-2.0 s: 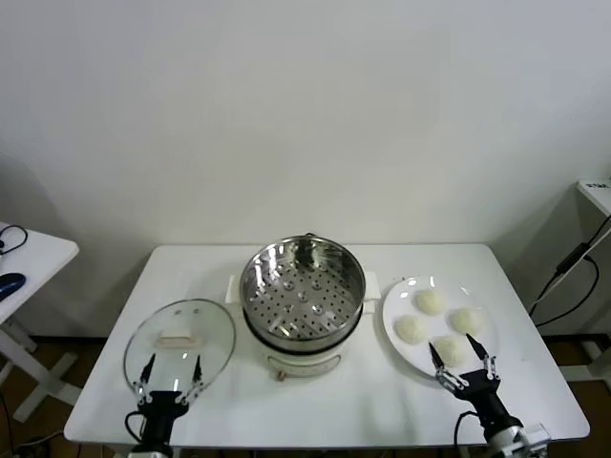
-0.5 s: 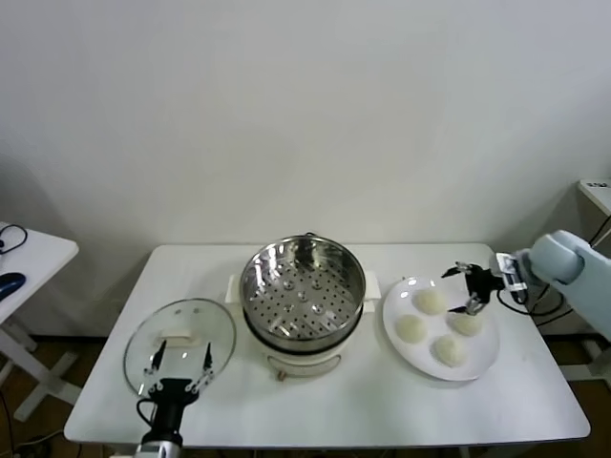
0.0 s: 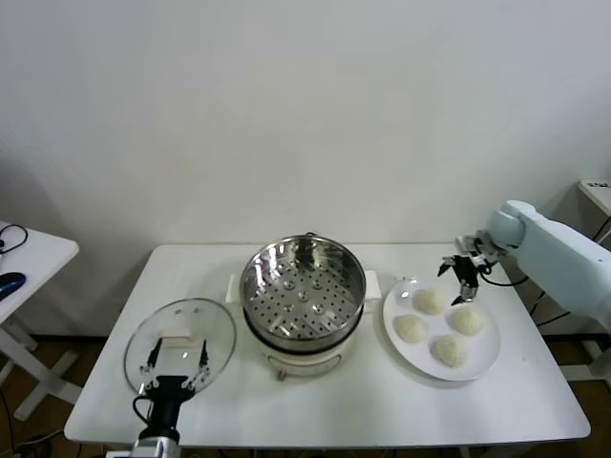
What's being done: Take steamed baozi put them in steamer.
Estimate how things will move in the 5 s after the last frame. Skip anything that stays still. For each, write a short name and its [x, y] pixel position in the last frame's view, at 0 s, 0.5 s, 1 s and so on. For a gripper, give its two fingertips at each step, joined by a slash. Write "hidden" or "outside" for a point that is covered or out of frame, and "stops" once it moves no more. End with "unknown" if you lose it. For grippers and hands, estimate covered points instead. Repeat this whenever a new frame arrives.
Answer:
white baozi: [431, 302] [431, 302] [430, 301] [428, 298] [425, 286] [404, 234] [351, 238] [311, 256] [304, 265] stops
robot's left gripper: [159, 341]/[202, 342] [158, 344]/[201, 345] [153, 347]/[196, 348] [153, 349]/[196, 349] [151, 351]/[194, 352] [154, 352]/[197, 354] [158, 349]/[201, 351] [159, 353]/[202, 356] stops
robot's right gripper: [436, 279]/[449, 308] [429, 285]/[442, 313] [425, 289]/[438, 317] [423, 290]/[434, 314] [415, 265]/[428, 289] [379, 226]/[405, 245] [323, 240]/[355, 246] [290, 260]/[321, 264] [287, 266]/[316, 271] [287, 269]/[319, 275] [292, 264]/[326, 270]

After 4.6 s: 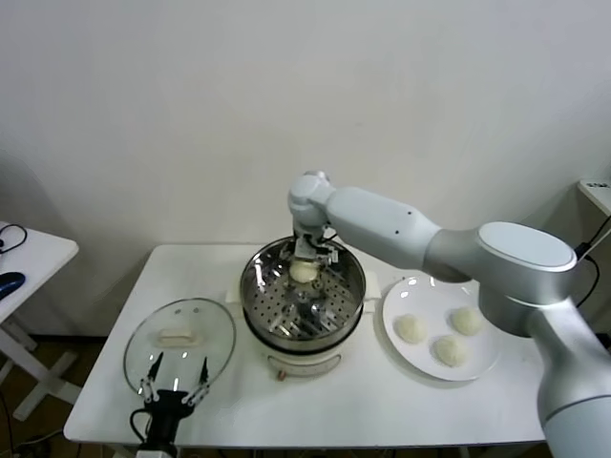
white baozi: [411, 328] [411, 328] [411, 328] [411, 328] [411, 328] [411, 328] [411, 328] [410, 327] [411, 302] [379, 244] [345, 250]
robot's left gripper: [160, 356]/[203, 359] [160, 355]/[202, 359] [163, 353]/[205, 357] [167, 351]/[209, 356] [164, 355]/[207, 359] [166, 356]/[208, 360] [164, 359]/[206, 363] [165, 356]/[208, 360] [167, 354]/[209, 358] [174, 349]/[216, 355] [172, 341]/[214, 347]
robot's right gripper: [287, 269]/[320, 275] [295, 261]/[330, 267] [349, 235]/[381, 257] [407, 262]/[423, 295] [420, 299]/[430, 332] [410, 311]/[418, 342] [408, 315]/[416, 346] [407, 316]/[413, 342] [405, 279]/[411, 306] [373, 224]/[376, 252] [307, 238]/[310, 266]

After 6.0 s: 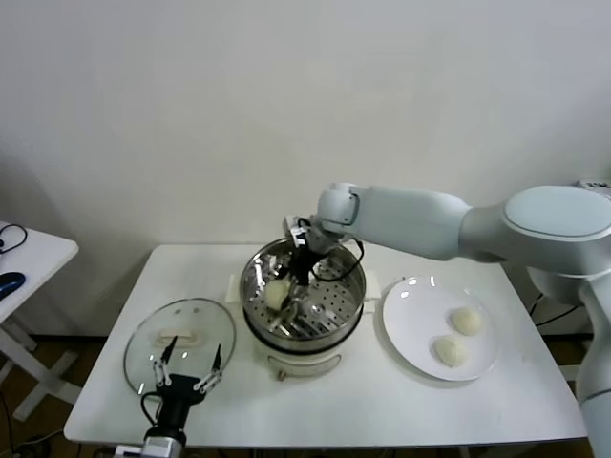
white baozi: [451, 350] [451, 350] [451, 350] [451, 350] [451, 350] [451, 350] [451, 350] [451, 350] [449, 349] [435, 320] [411, 273]
robot's right gripper: [276, 285]/[280, 312] [274, 286]/[279, 317] [287, 272]/[294, 304] [356, 258]/[369, 292] [428, 292]/[443, 327] [447, 324]/[463, 359] [444, 331]/[459, 364] [443, 335]/[459, 369] [444, 339]/[456, 365] [435, 321]/[448, 347] [400, 258]/[422, 281]

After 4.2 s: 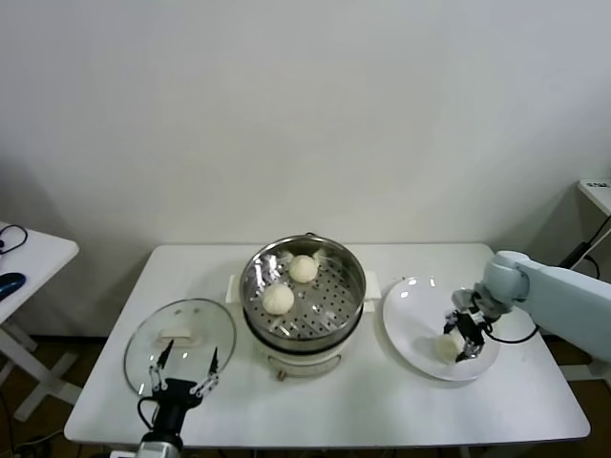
white baozi: [449, 348] [425, 301] [396, 263] [345, 276] [313, 305] [309, 320] stops
robot's right gripper: [443, 337]/[455, 363] [425, 294]/[440, 320] [378, 255]/[405, 273] [320, 275]/[350, 282] [297, 313]/[326, 314] [292, 329]/[321, 326] [297, 332]/[327, 329] [291, 331]/[330, 326] [295, 307]/[334, 302] [346, 259]/[383, 277] [432, 269]/[454, 304]

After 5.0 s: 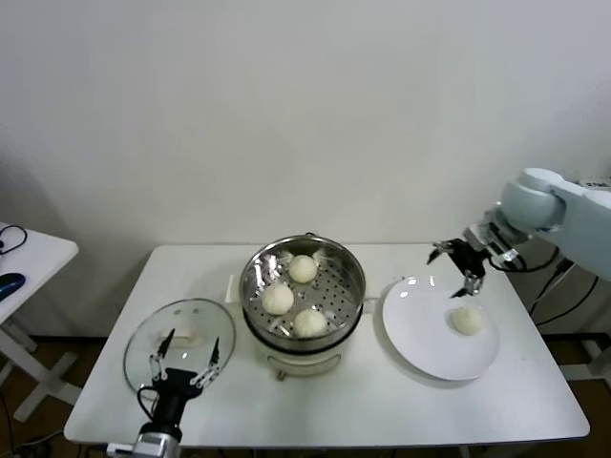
white baozi: [467, 321] [467, 321] [467, 321] [467, 320] [466, 319] [464, 318] [441, 293] [401, 251] [357, 243] [329, 266] [331, 281]
robot's left gripper: [172, 332]/[214, 340] [171, 336]/[214, 343] [170, 337]/[212, 344] [170, 336]/[212, 343] [170, 336]/[212, 342] [168, 335]/[210, 341] [170, 334]/[212, 341] [183, 331]/[224, 339] [192, 328]/[233, 337] [187, 331]/[228, 340] [185, 330]/[226, 339]
robot's right gripper: [432, 269]/[454, 304] [465, 302]/[481, 336] [470, 304]/[485, 336] [459, 303]/[474, 334] [459, 307]/[474, 337] [457, 311]/[469, 335] [445, 283]/[454, 307] [400, 226]/[405, 251] [348, 232]/[351, 257] [323, 261]/[327, 285] [328, 274]/[332, 297]

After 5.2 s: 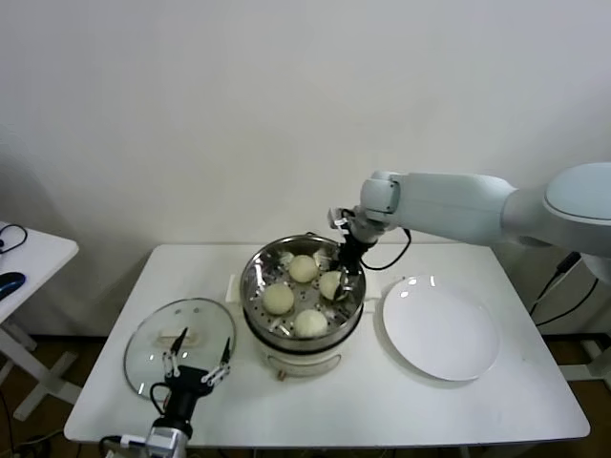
robot's left gripper: [184, 331]/[225, 340] [185, 331]/[226, 340] [184, 331]/[225, 340] [179, 328]/[219, 338] [179, 330]/[220, 340] [178, 329]/[218, 341] [166, 324]/[190, 345] [172, 324]/[181, 347] [170, 313]/[177, 337] [171, 306]/[178, 329] [171, 305]/[178, 325]
robot's right gripper: [329, 277]/[334, 301] [333, 280]/[339, 304] [329, 271]/[336, 301] [331, 260]/[337, 293] [340, 236]/[333, 272] [398, 209]/[371, 237] [474, 240]/[436, 254] [501, 267]/[462, 275] [508, 275]/[468, 282] [510, 283]/[471, 290] [505, 288]/[466, 296]

